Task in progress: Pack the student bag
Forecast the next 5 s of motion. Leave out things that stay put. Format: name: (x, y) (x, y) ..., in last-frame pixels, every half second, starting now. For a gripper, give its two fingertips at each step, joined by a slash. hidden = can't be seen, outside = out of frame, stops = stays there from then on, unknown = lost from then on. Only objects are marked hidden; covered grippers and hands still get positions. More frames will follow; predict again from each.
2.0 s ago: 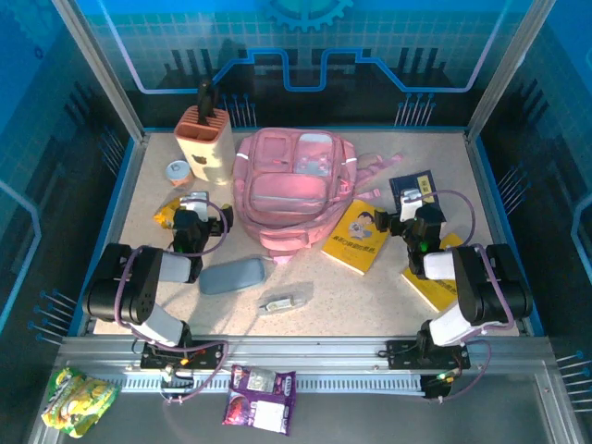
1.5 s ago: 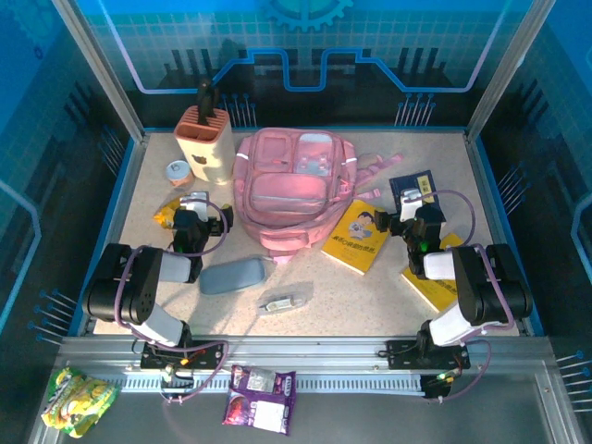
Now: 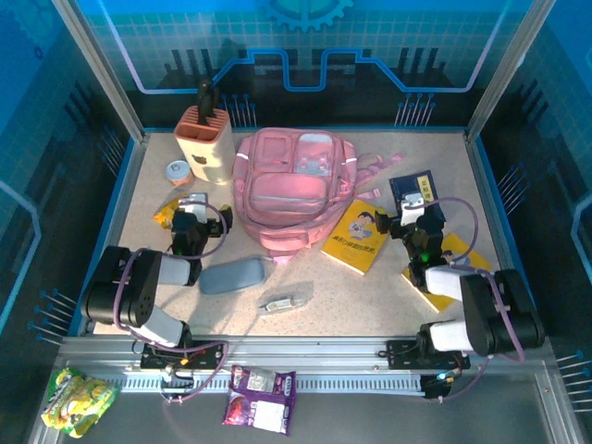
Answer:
pink backpack: (295, 190) (295, 190) (295, 190) (295, 190) (295, 190) (296, 189) (301, 189) (307, 187) stops
robot's left gripper: (193, 206)/(224, 206) (181, 195)/(214, 193) (183, 207)/(210, 195) (217, 230)/(239, 213) (256, 246)/(279, 229) (265, 247)/(289, 229) (270, 245)/(293, 227) (258, 239)/(281, 221) (252, 230)/(276, 212) (287, 243)/(313, 228) (294, 240)/(319, 227)
robot's right gripper: (383, 208)/(415, 202) (392, 187)/(424, 190) (399, 207)/(426, 220) (362, 216)/(389, 224) (333, 211)/(357, 220) (322, 204)/(341, 212) (334, 212)/(335, 212) (326, 227)/(327, 228) (330, 204)/(358, 213) (354, 199)/(373, 209) (358, 195)/(358, 195)

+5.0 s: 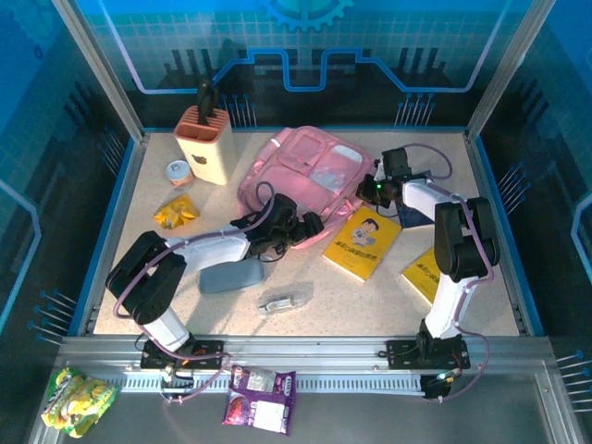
robot's left gripper: (294, 240)/(318, 227) (272, 221)/(293, 208) (256, 199)/(278, 188) (298, 230)/(318, 233) (318, 232)/(334, 238) (323, 223)/(333, 226) (327, 220)/(328, 220) (315, 225)/(316, 225) (305, 229)/(306, 229) (301, 235)/(302, 235) (311, 234)/(312, 233)
robot's right gripper: (358, 195)/(358, 195) (351, 189)/(351, 189) (345, 204)/(345, 204) (344, 205)/(345, 206) (343, 205)/(344, 206) (342, 205)/(343, 206) (342, 206)/(343, 206) (342, 206)/(343, 206) (344, 195)/(345, 195) (346, 172)/(347, 173) (347, 184)/(364, 197)

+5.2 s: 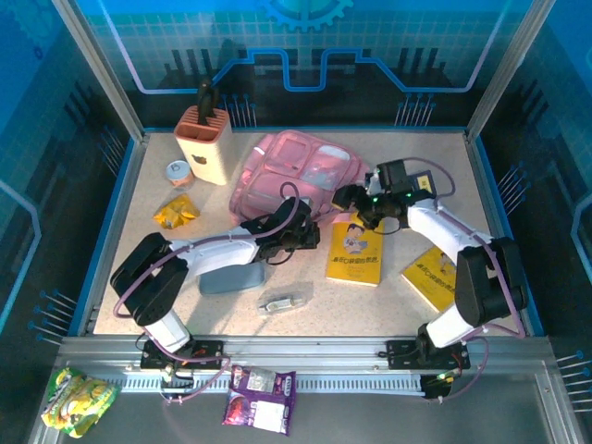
robot's left gripper: (315, 235)/(316, 235) (320, 236)/(321, 236) (311, 237)/(312, 238) (290, 238)/(291, 238) (303, 240)/(304, 240) (308, 241)/(309, 241) (310, 242)/(311, 242) (307, 243)/(308, 243) (276, 233)/(277, 233) (250, 222)/(251, 222) (248, 206)/(249, 205)
robot's right gripper: (333, 203)/(350, 217) (323, 216)/(331, 225) (333, 207)/(333, 208) (343, 194)/(345, 195) (334, 200)/(356, 213) (322, 224)/(344, 239) (320, 222)/(335, 234) (328, 227)/(329, 228) (347, 217)/(347, 217) stops

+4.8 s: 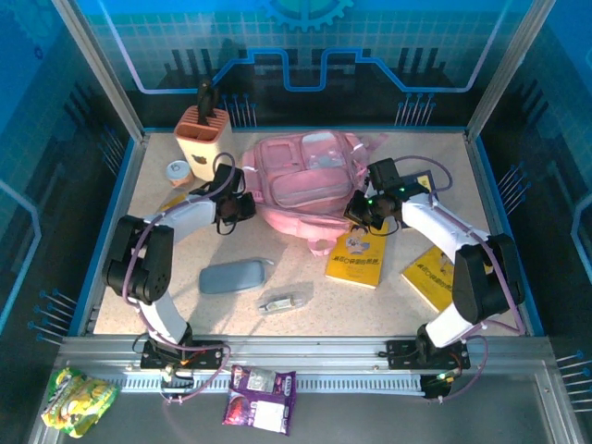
pink backpack: (306, 186) (306, 184) (301, 186) (297, 189) stops
robot's left gripper: (248, 211)/(249, 211) (246, 203)/(247, 203) (236, 205)/(240, 203) (226, 199)/(238, 193) (274, 248)/(291, 244) (312, 273)/(331, 271) (323, 264)/(341, 262) (322, 264)/(335, 263) stops
robot's right gripper: (347, 217)/(348, 217) (344, 216)/(345, 217) (330, 223)/(331, 223) (313, 223)/(323, 228) (327, 237)/(355, 241) (362, 259)/(386, 269) (365, 262)/(383, 272) (363, 265)/(379, 274) (361, 261)/(376, 269) (367, 260)/(374, 264) (373, 261)/(373, 261)

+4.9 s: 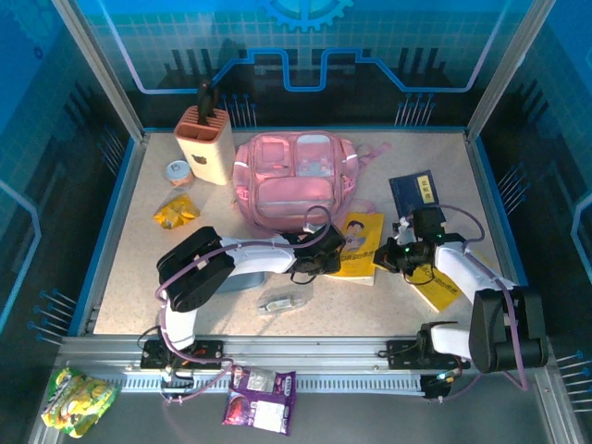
yellow book with cartoon cover: (355, 247) (360, 247) (376, 248) (379, 260) (381, 267) (380, 267) (379, 266) (376, 264) (373, 262) (367, 251) (359, 234)
robot's left gripper: (324, 265)/(334, 264) (324, 257)/(341, 254) (309, 242)/(330, 233) (312, 244)/(331, 232) (332, 266)/(350, 257) (357, 273)/(371, 267) (354, 271)/(363, 267) (353, 271)/(361, 267) (352, 270)/(362, 265) (325, 252)/(345, 243) (334, 234)/(345, 227)
robot's right gripper: (373, 262)/(373, 262) (379, 254)/(380, 254) (384, 228)/(384, 228) (384, 233)/(385, 234) (391, 248)/(415, 261) (386, 247)/(410, 261) (376, 252)/(400, 264) (376, 251)/(391, 260) (384, 256)/(385, 256) (382, 237)/(382, 238) (374, 215)/(374, 216)

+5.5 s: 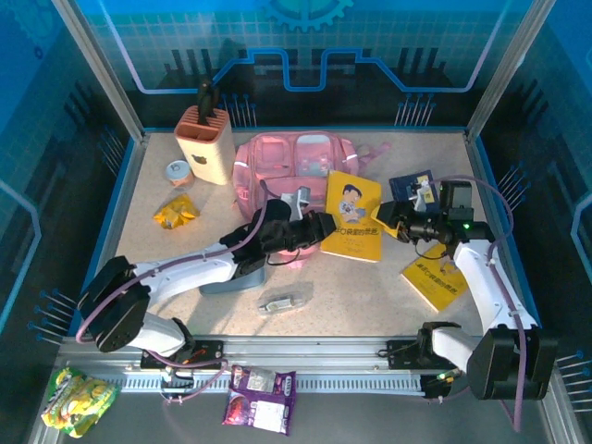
yellow book with cartoon cover: (352, 216) (352, 204) (350, 203) (350, 206) (367, 213) (379, 217) (383, 216) (377, 218) (359, 225) (342, 233) (331, 237)
robot's left gripper: (336, 223)/(339, 222) (339, 212)/(340, 210) (333, 213)/(335, 212) (327, 217)/(330, 215) (286, 210)/(302, 215) (298, 207)/(314, 222) (300, 211)/(312, 224) (308, 212)/(309, 213) (309, 192)/(309, 192) (311, 167)/(311, 168) (312, 167)/(312, 167)
robot's right gripper: (372, 214)/(378, 223) (359, 221)/(368, 237) (357, 213)/(360, 223) (358, 220)/(359, 222) (380, 222)/(382, 224) (388, 227)/(390, 229) (391, 226)/(393, 228) (393, 225)/(395, 227) (394, 234)/(396, 236) (365, 257)/(367, 259) (330, 231)/(332, 233)

